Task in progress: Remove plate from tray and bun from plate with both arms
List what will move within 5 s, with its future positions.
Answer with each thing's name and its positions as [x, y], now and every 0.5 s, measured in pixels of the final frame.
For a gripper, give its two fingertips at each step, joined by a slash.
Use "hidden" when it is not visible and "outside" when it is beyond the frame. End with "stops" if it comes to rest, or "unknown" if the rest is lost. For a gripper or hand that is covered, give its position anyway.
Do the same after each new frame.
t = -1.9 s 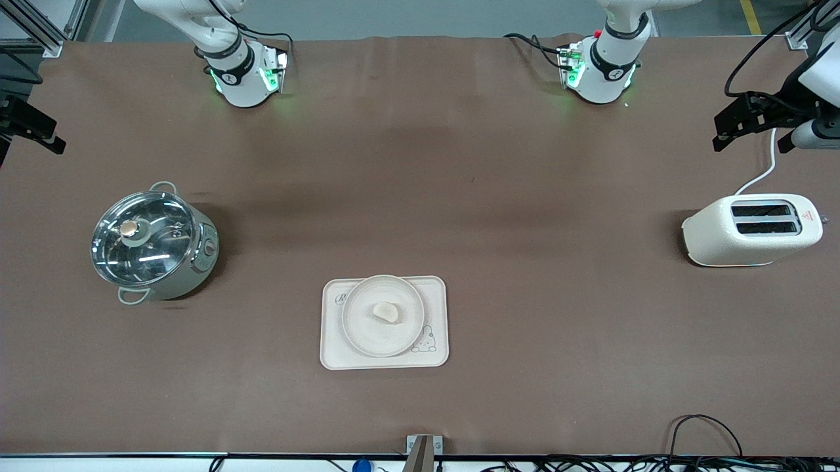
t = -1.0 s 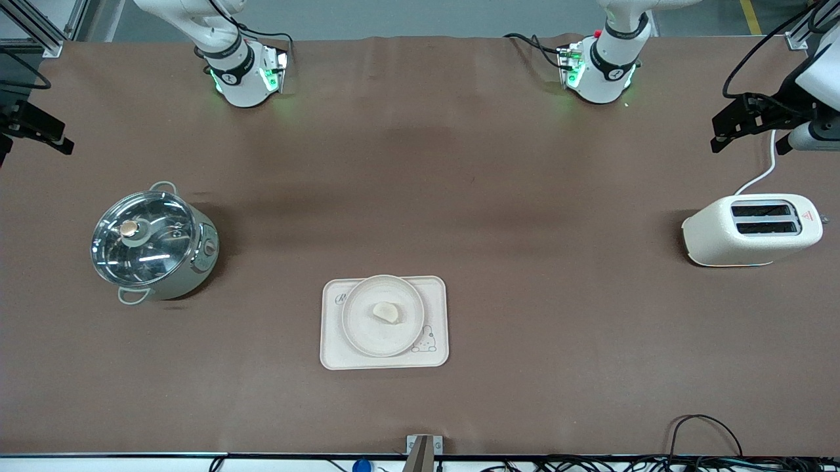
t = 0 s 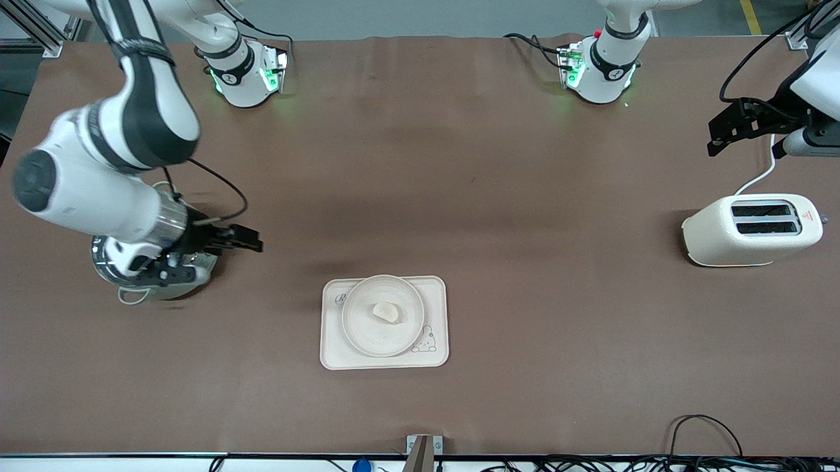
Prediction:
round cream plate: [383, 316] [383, 316] [383, 316] [383, 316] [383, 316] [383, 316] [384, 315] [385, 315] [387, 305] [383, 270] [382, 236]
small white bun: [385, 312] [385, 312] [385, 312] [385, 312] [385, 312] [385, 312] [385, 311] [388, 307] [388, 299] [386, 262] [384, 228]
robot's right gripper: [222, 251]/[260, 248] [281, 276]/[314, 275] [317, 295]/[348, 296] [324, 306]/[351, 310] [331, 306]/[351, 310] [341, 305]/[352, 306] [345, 304]/[350, 305] [348, 306]/[349, 306] [352, 298]/[353, 298] [343, 261]/[344, 261] [337, 223]/[338, 223]

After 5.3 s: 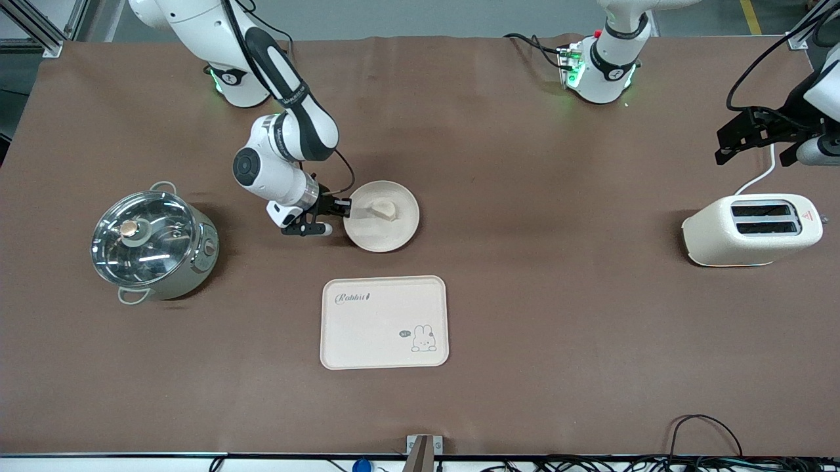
robot's left gripper: [720, 160]/[780, 161] [721, 160]/[781, 161] [721, 160]/[781, 161] [695, 175]/[752, 178] [583, 224]/[632, 229] [459, 231]/[499, 222] [395, 219]/[425, 201] [383, 220]/[404, 204] [385, 219]/[394, 211] [395, 228]/[397, 226] [486, 265]/[489, 262]
robot's right gripper: [346, 214]/[347, 214] [345, 217]/[360, 217] [324, 228]/[351, 228] [271, 236]/[298, 235] [153, 230]/[190, 226] [50, 198]/[102, 196] [5, 160]/[64, 160] [13, 159]/[72, 158] [9, 157]/[68, 157] [7, 157]/[67, 157] [3, 150]/[63, 151]

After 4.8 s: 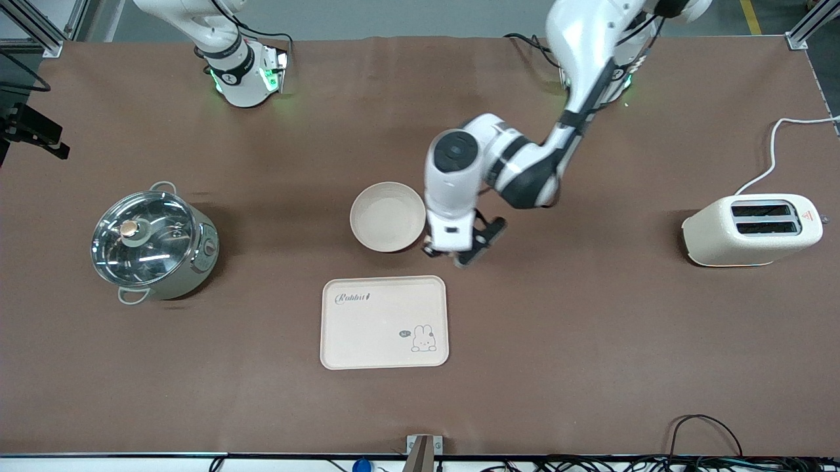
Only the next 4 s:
robot's left gripper: [442, 251]/[444, 248] [538, 277]/[541, 275] [575, 276]/[578, 274] [567, 283]/[582, 270] [588, 303]/[618, 277] [639, 275]/[682, 256] [710, 208]/[769, 199] [738, 173]/[801, 171] [734, 165]/[798, 166]
robot's right gripper: [5, 154]/[65, 154] [10, 152]/[69, 153] [21, 157]/[79, 158] [27, 155]/[83, 156] [31, 154]/[86, 154] [32, 154]/[88, 154] [33, 154]/[88, 154] [28, 154]/[84, 154] [7, 149]/[67, 149]

